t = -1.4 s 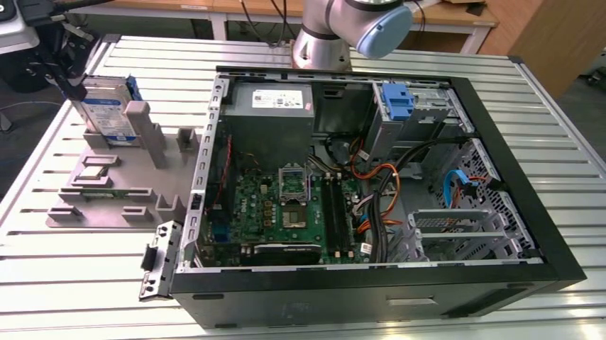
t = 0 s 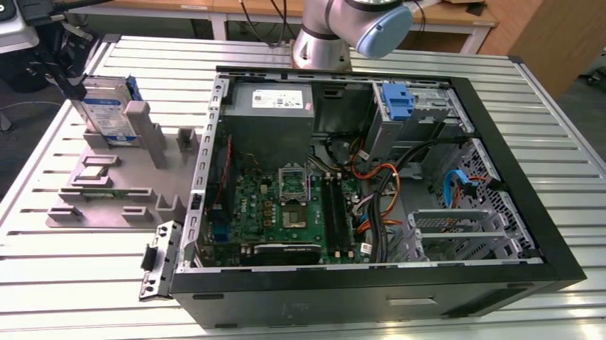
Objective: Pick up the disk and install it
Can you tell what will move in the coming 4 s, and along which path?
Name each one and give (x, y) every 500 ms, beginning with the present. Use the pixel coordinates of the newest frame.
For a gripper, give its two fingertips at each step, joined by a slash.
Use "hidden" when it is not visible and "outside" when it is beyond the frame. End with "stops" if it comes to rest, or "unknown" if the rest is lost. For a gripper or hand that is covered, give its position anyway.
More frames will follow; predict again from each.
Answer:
gripper: (83, 98)/(83, 98) (85, 95)/(85, 95) (88, 91)/(87, 91) (90, 87)/(89, 87) (90, 86)/(90, 86) (89, 84)/(89, 84) (89, 83)/(88, 83) (89, 83)/(89, 83) (92, 78)/(92, 78)

